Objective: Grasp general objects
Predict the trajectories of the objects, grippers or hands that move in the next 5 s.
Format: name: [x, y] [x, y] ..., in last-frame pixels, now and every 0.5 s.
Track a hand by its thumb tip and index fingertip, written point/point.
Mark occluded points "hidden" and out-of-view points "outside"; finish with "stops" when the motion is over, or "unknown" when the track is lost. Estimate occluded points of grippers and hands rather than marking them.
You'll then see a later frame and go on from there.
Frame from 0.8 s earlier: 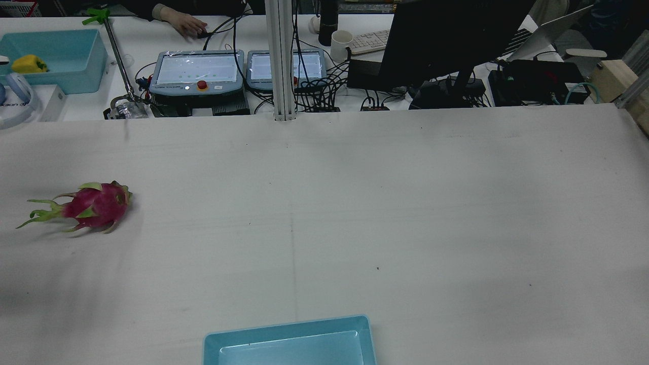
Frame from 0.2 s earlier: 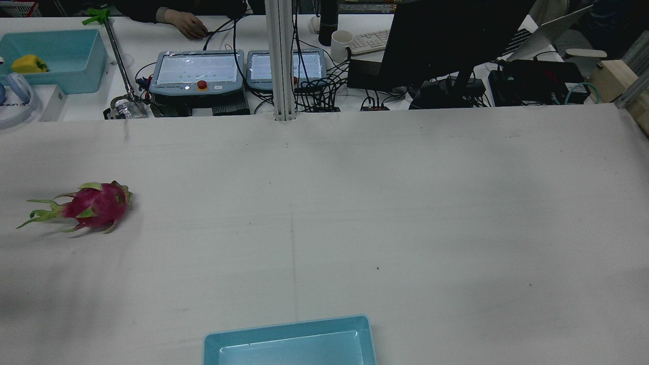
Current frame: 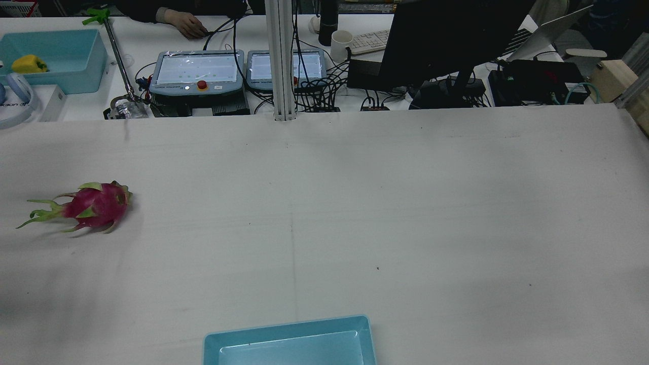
pink dragon fruit: [93, 207] [93, 207] [93, 207] [93, 207] [93, 207] [93, 208] [91, 209] [89, 211] [100, 204] [112, 195] [126, 192]
white five-fingered robot hand: outside outside [84, 194]/[93, 132] [80, 205]/[87, 144] [93, 222]/[98, 164] [108, 237]/[109, 182] [104, 238]/[99, 184] [101, 239]/[89, 186] [110, 230]/[101, 178] [121, 219]/[117, 168] [123, 217]/[143, 163]

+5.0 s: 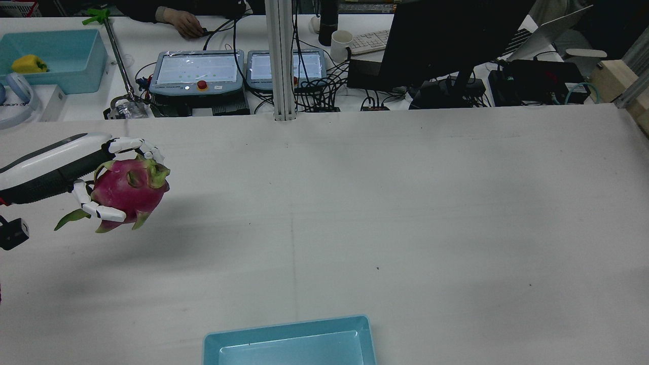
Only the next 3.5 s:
pink dragon fruit: [128, 192] [206, 245] [312, 293] [317, 333] [305, 342] hidden [268, 363] [261, 362]
white five-fingered robot hand: [124, 217]/[145, 162] [199, 278]/[227, 211] [308, 334]/[331, 257] [276, 364]/[342, 297] [239, 364]/[338, 313] [220, 364]/[350, 298] [222, 364]/[342, 266] [218, 200]/[271, 154]

